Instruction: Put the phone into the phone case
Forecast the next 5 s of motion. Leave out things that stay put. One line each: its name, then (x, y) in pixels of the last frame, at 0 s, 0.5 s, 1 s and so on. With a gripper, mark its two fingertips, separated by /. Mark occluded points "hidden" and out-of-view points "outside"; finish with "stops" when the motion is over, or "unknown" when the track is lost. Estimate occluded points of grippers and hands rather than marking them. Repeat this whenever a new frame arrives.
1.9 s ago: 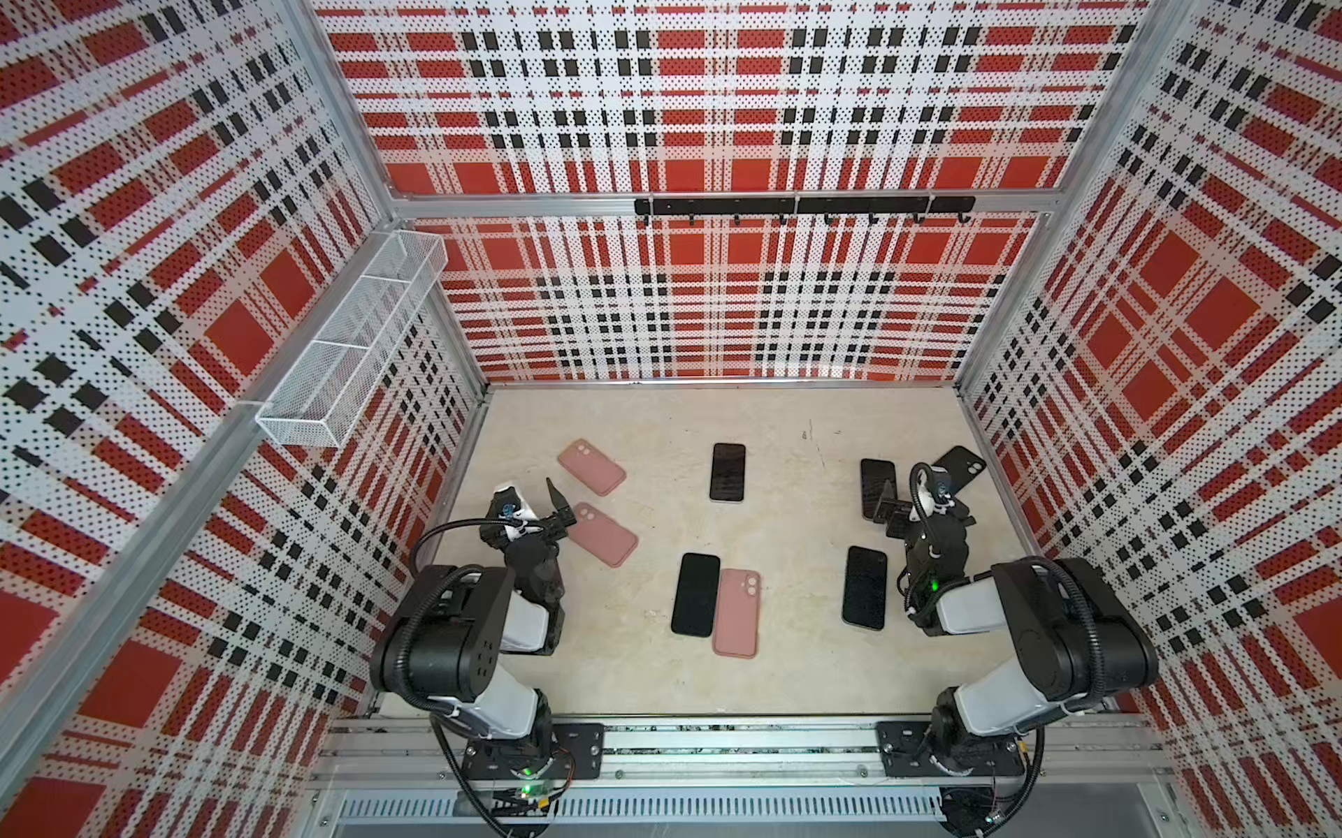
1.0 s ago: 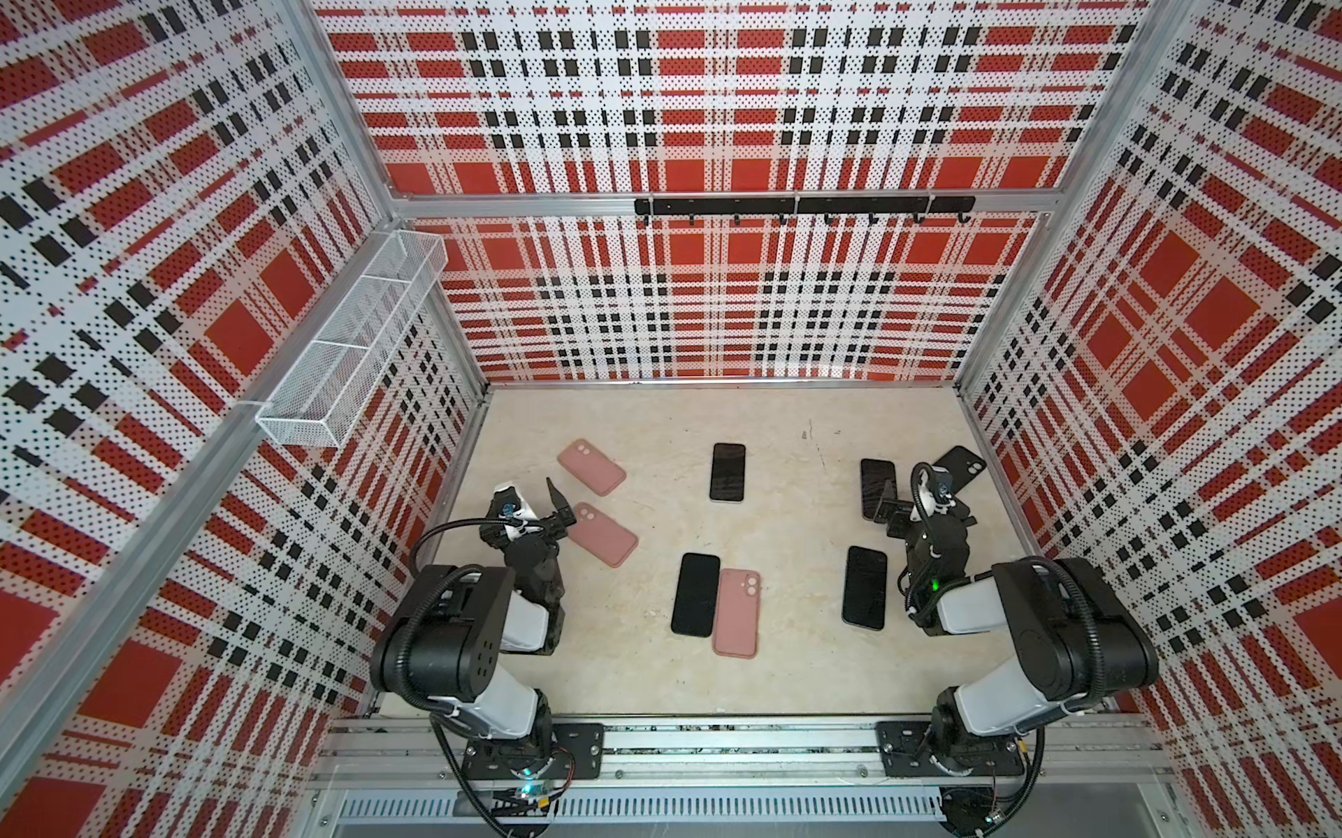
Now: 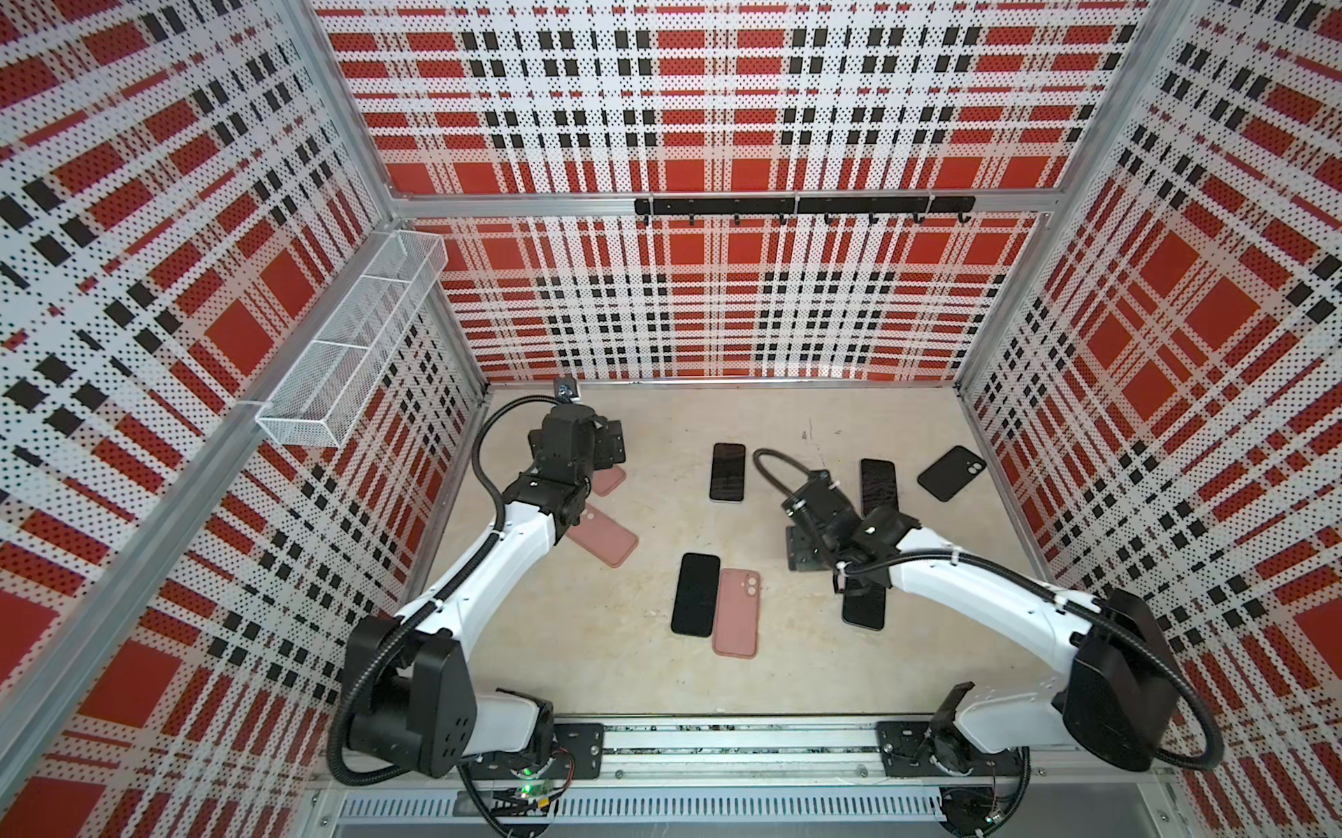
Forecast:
pink phone case: (736, 612) (736, 612) (742, 608) (758, 585) (754, 537) (730, 529) (718, 534) stops
robot's left gripper: (552, 432)/(607, 425) (537, 455)/(590, 447) (535, 453)/(588, 444) (536, 453)/(588, 445) (529, 454)/(582, 444) (524, 454)/(577, 444) (526, 454)/(578, 444) (527, 454)/(580, 444) (582, 473)/(633, 471) (651, 567)/(703, 576) (668, 592)/(719, 605)
robot's right gripper: (794, 545)/(833, 543) (754, 611)/(772, 609) (758, 620)/(764, 619) (795, 570)/(796, 570) (783, 514)/(784, 513) (731, 506)/(731, 505) (723, 523)/(723, 507) (734, 498)/(741, 477) (782, 494)/(823, 476) (810, 516)/(861, 507) (819, 537)/(871, 529)

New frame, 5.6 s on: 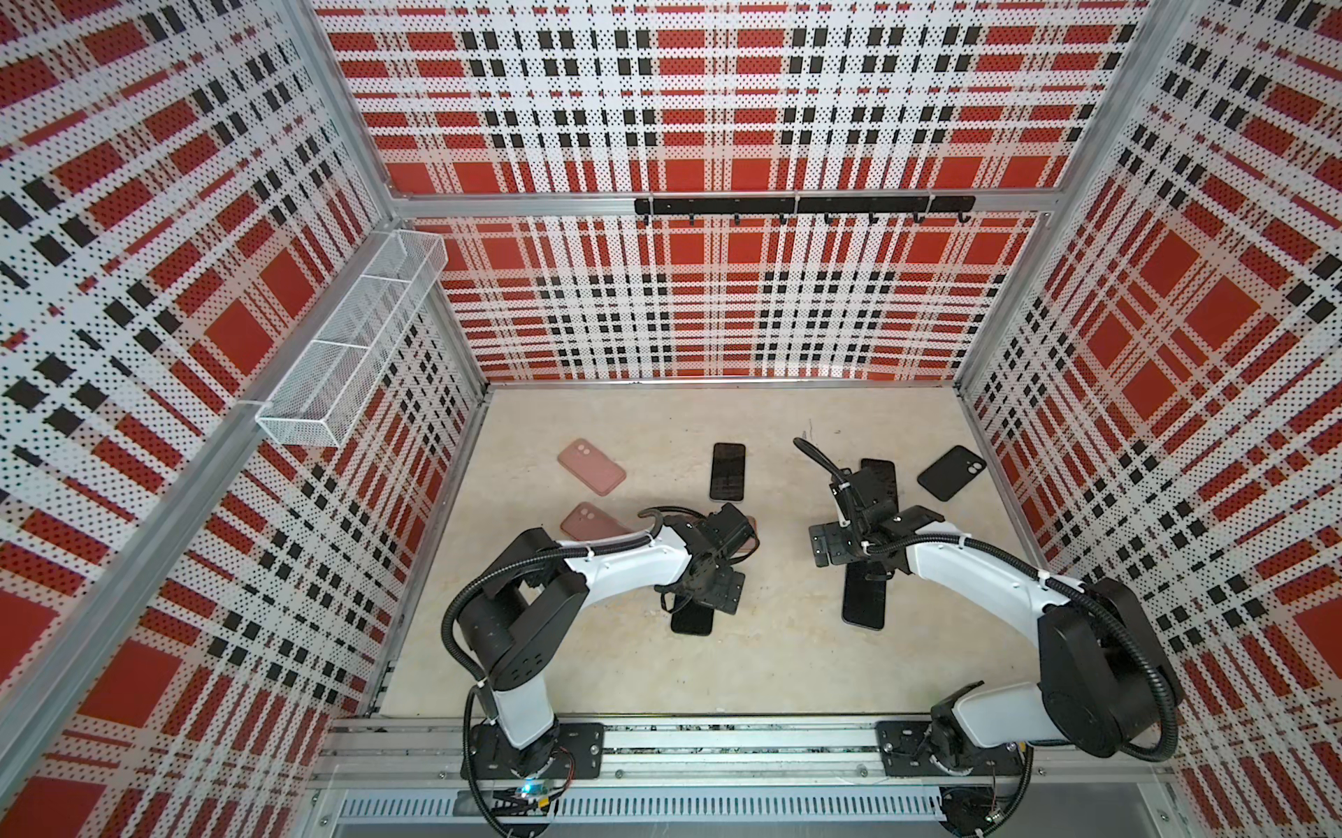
black phone: (696, 593) (696, 593) (696, 593) (694, 596) (685, 574) (664, 543) (661, 525) (662, 522) (665, 522) (678, 517) (734, 488)
robot's left gripper: (679, 587)/(729, 601) (672, 587)/(722, 600) (672, 590)/(720, 602) (677, 591)/(716, 600) (661, 572)/(700, 572) (650, 548)/(676, 524) (653, 541)/(664, 508) (655, 536)/(665, 503) (656, 538)/(666, 505) (647, 530)/(668, 491) (637, 466)/(680, 447)
robot's right gripper: (819, 544)/(870, 535) (819, 541)/(870, 532) (820, 542)/(870, 533) (819, 541)/(869, 532) (785, 539)/(825, 524) (710, 573)/(737, 551) (684, 553)/(698, 543) (674, 541)/(683, 535) (676, 540)/(679, 538) (687, 531)/(689, 529) (744, 499)/(747, 499)

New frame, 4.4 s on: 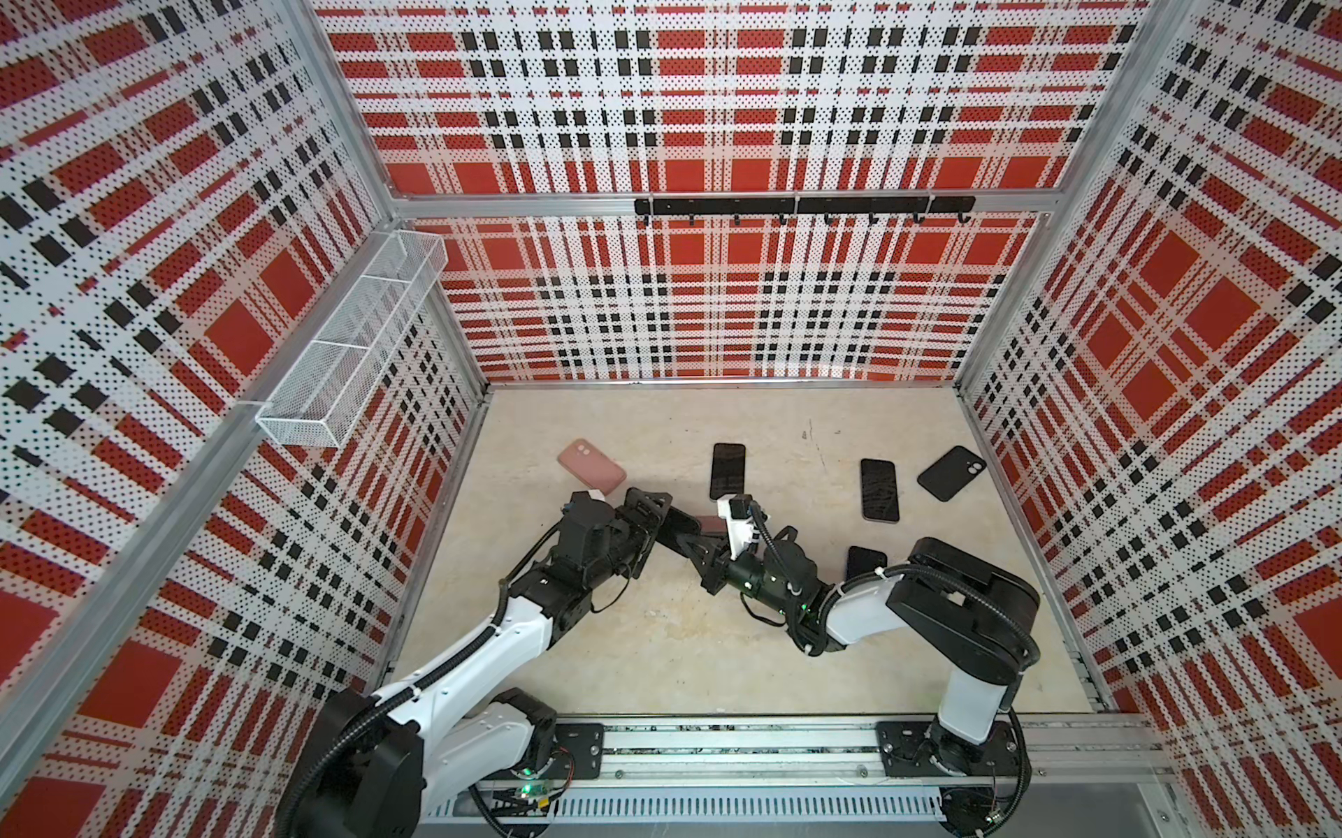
black phone: (667, 524) (721, 488) (786, 486) (770, 515) (756, 518) (744, 520) (736, 521) (727, 523) (717, 526) stops
robot's left gripper: (651, 537)/(668, 497) (634, 473)/(673, 449) (654, 468)/(698, 465) (665, 512)/(696, 510) (669, 524)/(696, 522) (671, 530)/(695, 528) stops
robot's right gripper: (680, 536)/(683, 535) (733, 502)/(736, 501) (795, 493)/(799, 493) (784, 517)/(787, 518) (766, 521)/(769, 523) (758, 519)/(761, 520) (753, 520)/(756, 521) (740, 522)/(743, 523) (735, 525)/(739, 528) (743, 530)/(755, 535) (754, 533)/(768, 536)

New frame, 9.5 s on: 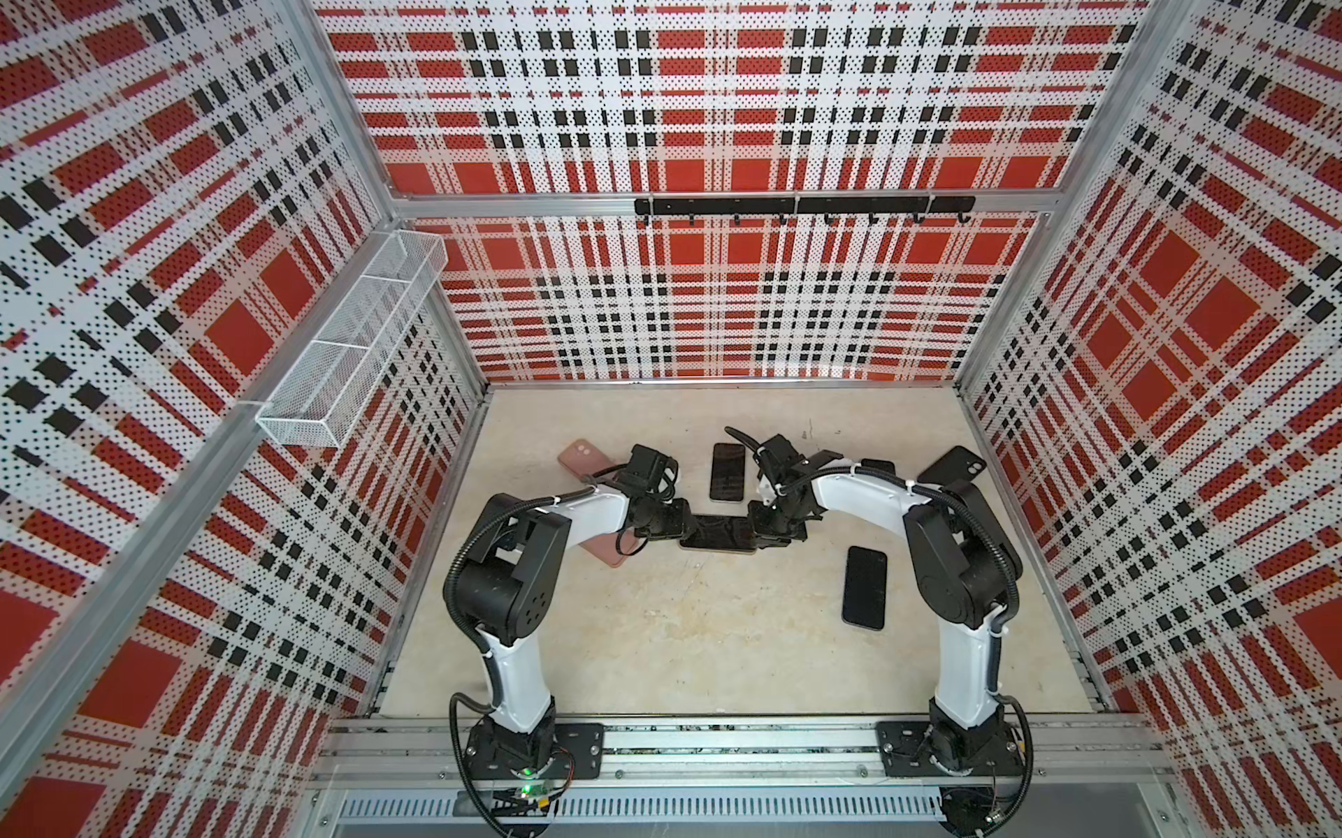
robot's left gripper: (679, 530)/(695, 529) (679, 530)/(694, 529) (679, 530)/(694, 529) (678, 530)/(694, 529) (673, 526)/(689, 526) (668, 523)/(683, 522) (671, 524)/(685, 523) (675, 523)/(688, 522) (640, 503)/(658, 501) stops
robot's right gripper: (753, 544)/(758, 545) (756, 548)/(758, 549) (755, 553)/(758, 553) (754, 555)/(757, 555) (766, 537)/(775, 537) (754, 520)/(761, 519) (753, 526)/(757, 525) (750, 528)/(758, 527) (733, 524)/(751, 508) (719, 526)/(736, 511) (722, 563)/(741, 547)

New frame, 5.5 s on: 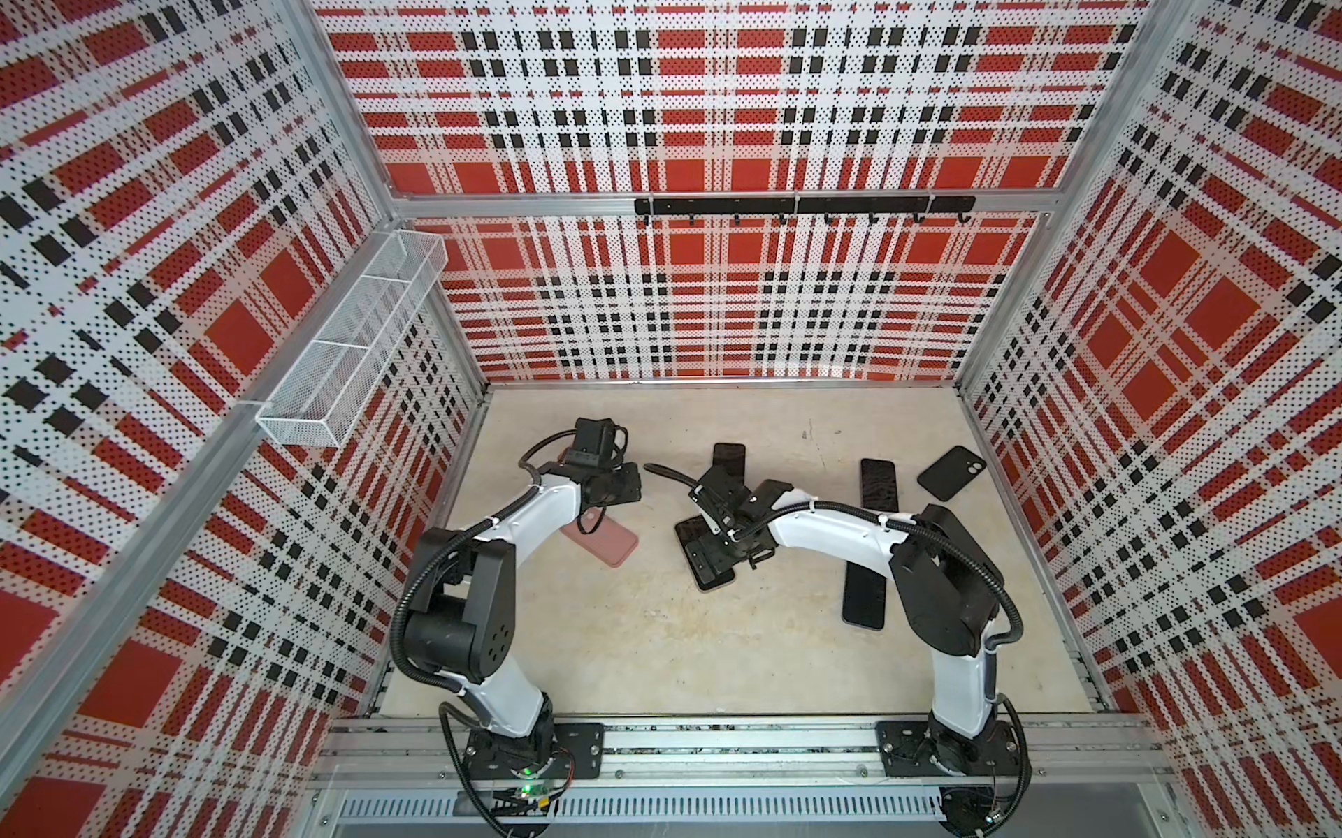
pink phone case: (705, 553) (705, 553) (705, 553) hidden (763, 541) (763, 541) (763, 541) (780, 535) hidden (807, 463) (807, 463)
black phone: (705, 551) (705, 551) (705, 551) (715, 543) (763, 538) (763, 538) (763, 538) (780, 535) (806, 496) (807, 461) (807, 461)
robot's left gripper: (621, 488)/(640, 485) (601, 477)/(620, 473) stops
robot's right gripper: (698, 569)/(742, 545) (689, 578)/(734, 557) (693, 572)/(729, 558) (705, 557)/(742, 544) (760, 521)/(799, 515) (750, 552)/(798, 542) (749, 563)/(793, 552) (758, 557)/(795, 549) (800, 513)/(837, 511) (791, 474)/(825, 474) (801, 464)/(850, 464)

